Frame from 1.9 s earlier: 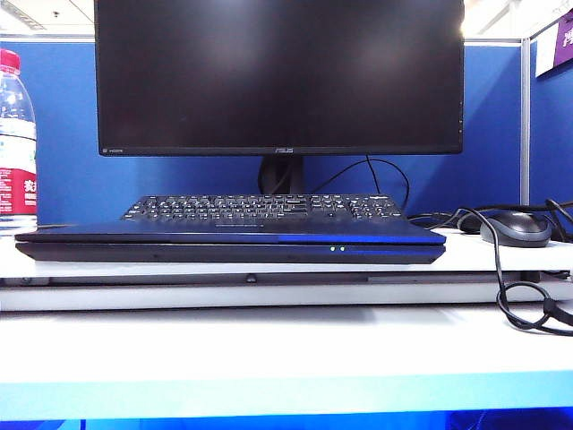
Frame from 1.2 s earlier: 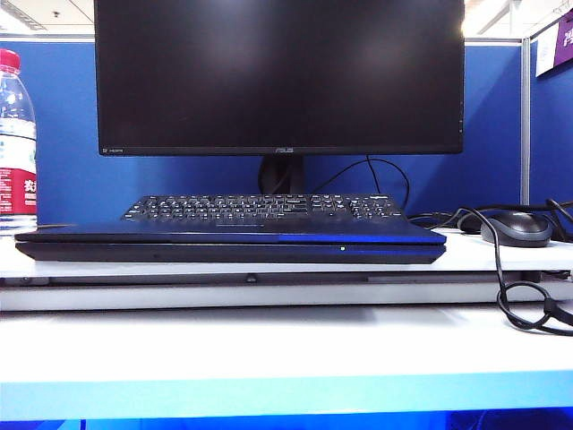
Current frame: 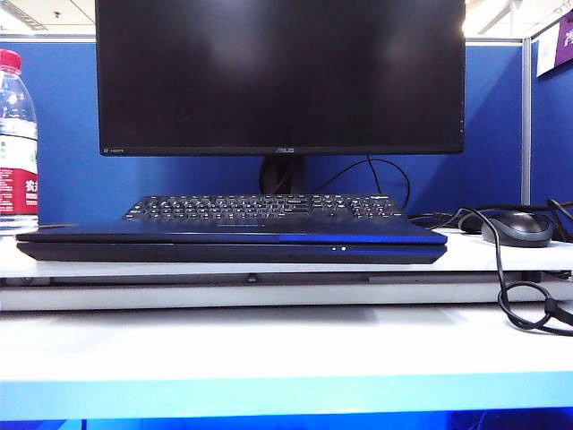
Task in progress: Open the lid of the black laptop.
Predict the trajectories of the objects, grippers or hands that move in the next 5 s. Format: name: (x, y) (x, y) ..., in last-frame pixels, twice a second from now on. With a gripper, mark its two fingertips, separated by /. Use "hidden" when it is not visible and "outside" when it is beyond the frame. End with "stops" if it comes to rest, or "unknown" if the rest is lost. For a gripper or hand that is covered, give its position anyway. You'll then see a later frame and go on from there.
robot's left gripper: outside outside (101, 148)/(105, 144) (56, 197)/(61, 194) (45, 203)/(50, 201) (52, 201)/(57, 199) (19, 80)/(23, 77) (7, 167)/(12, 164) (11, 251)/(16, 248) (35, 212)/(40, 210) (39, 237)/(44, 235)
robot's right gripper: outside outside (346, 99)/(346, 99) (384, 203)/(384, 203) (400, 224)/(400, 224) (400, 222)/(400, 222) (377, 124)/(377, 124) (383, 202)/(383, 202) (388, 185)/(388, 185) (393, 195)/(393, 195) (414, 201)/(414, 201)

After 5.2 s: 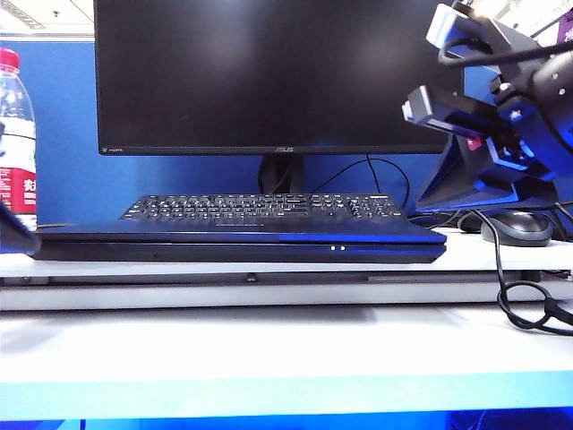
robot's left gripper: (44, 246)/(49, 244) (51, 245)/(55, 243) (59, 247)/(63, 246) (63, 247)/(68, 245) (72, 255)/(76, 253) (80, 246)/(84, 244) stops
robot's right gripper: (422, 202)/(422, 202) (408, 229)/(408, 229) (415, 228)/(415, 228) (416, 229)/(416, 229) (423, 246)/(423, 246) (423, 251)/(423, 251) (421, 249)/(421, 249) (421, 240)/(421, 240) (410, 238)/(410, 238) (410, 238)/(410, 238) (415, 246)/(415, 246)

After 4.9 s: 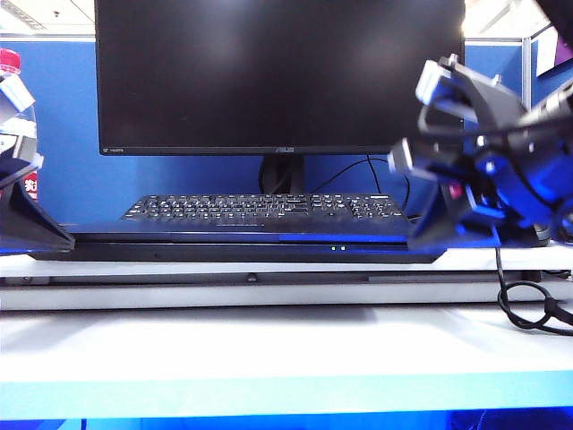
black laptop: (233, 241) (233, 241) (233, 241) (233, 241) (233, 241) (234, 238) (236, 227) (243, 195) (244, 178) (245, 167) (245, 160)
robot's left gripper: (79, 243)/(82, 242) (80, 243)/(82, 242) (80, 243)/(82, 242) (79, 243)/(82, 242) (80, 240)/(83, 239) (83, 230)/(86, 228) (89, 212)/(92, 210) (108, 158)/(110, 156) (121, 120)/(123, 119) (126, 92)/(128, 91) (131, 16)/(134, 15)
robot's right gripper: (414, 243)/(414, 243) (417, 250)/(417, 250) (415, 253)/(415, 253) (406, 243)/(406, 243) (405, 240)/(405, 240) (398, 229)/(398, 229) (397, 215)/(397, 215) (382, 155)/(382, 155) (377, 118)/(377, 118) (379, 92)/(379, 92) (371, 54)/(371, 54)

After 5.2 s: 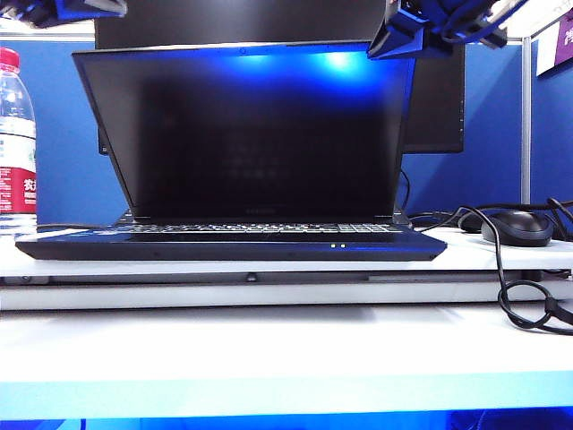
robot's left gripper: (134, 9)/(137, 8) outside (137, 42)/(140, 41) (145, 47)/(147, 46) (149, 57)/(152, 55) (151, 53)/(153, 51) (163, 49)/(165, 48) (173, 36)/(175, 35) (183, 49)/(185, 48) (185, 52)/(187, 51) (188, 36)/(189, 35)
robot's right gripper: (371, 48)/(372, 48) (372, 44)/(372, 44) (361, 41)/(361, 41) (358, 42)/(358, 42) (357, 42)/(357, 42) (358, 40)/(358, 40) (352, 41)/(352, 41) (352, 45)/(352, 45) (368, 49)/(368, 49) (353, 60)/(353, 60) (354, 46)/(354, 46)

